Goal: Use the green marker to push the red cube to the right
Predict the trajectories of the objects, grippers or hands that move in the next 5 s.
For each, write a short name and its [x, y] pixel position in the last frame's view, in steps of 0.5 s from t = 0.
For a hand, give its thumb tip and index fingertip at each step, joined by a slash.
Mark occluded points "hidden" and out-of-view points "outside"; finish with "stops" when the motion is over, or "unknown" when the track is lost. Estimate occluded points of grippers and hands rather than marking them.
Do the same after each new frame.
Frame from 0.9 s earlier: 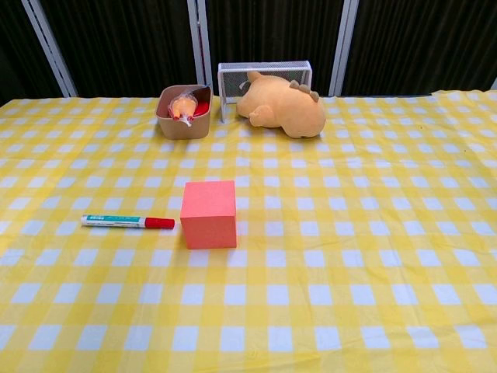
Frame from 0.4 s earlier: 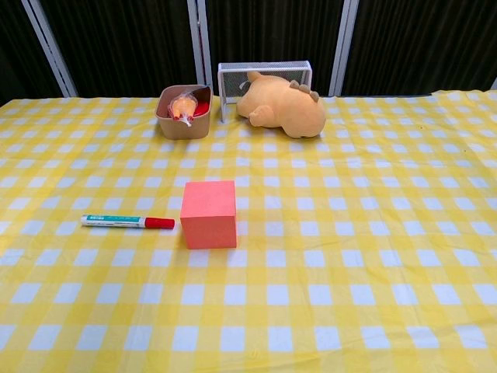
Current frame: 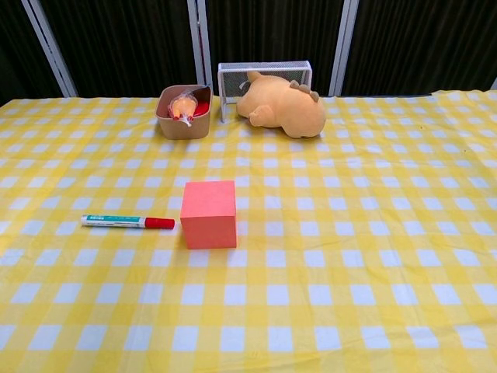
green marker with red cap: [128, 222] [128, 222] [128, 222] [128, 222] [128, 222] [131, 215] [134, 219] [170, 216] [202, 218] [216, 219] [249, 221]
red cube: [209, 214] [209, 214] [209, 214] [209, 214] [209, 214] [209, 214] [209, 214] [243, 214] [276, 218] [291, 220] [326, 224]
five-fingered robot hand: outside [36, 200]/[51, 166] [95, 212]/[104, 187] [111, 227]/[116, 207] [115, 228]/[118, 216] [117, 221]/[119, 211] [118, 226]/[119, 215] [155, 223]/[155, 212] [187, 225]/[188, 214] [201, 226]/[201, 214] [232, 228]/[232, 216]

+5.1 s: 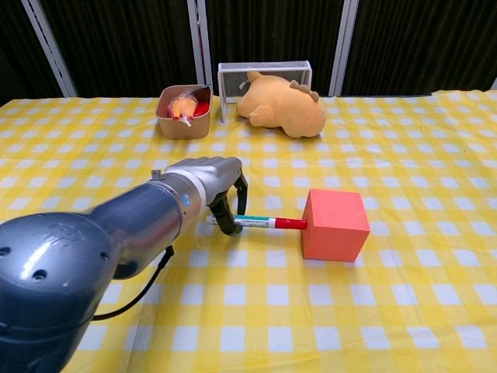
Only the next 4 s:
green marker with red cap: [257, 222] [288, 226] [290, 228] [330, 232] [321, 229] [256, 215] [168, 216] [124, 232] [124, 232]
red cube: [335, 225] [367, 232] [370, 232] [406, 235] [411, 236] stops
five-fingered robot hand: [240, 229]/[240, 217] [271, 233]/[270, 221] [273, 235]/[272, 221] [307, 239]/[308, 225] [300, 236]/[300, 222] [239, 221]/[239, 208] [150, 221]/[152, 209] [77, 228]/[100, 183] [48, 214]/[78, 130]

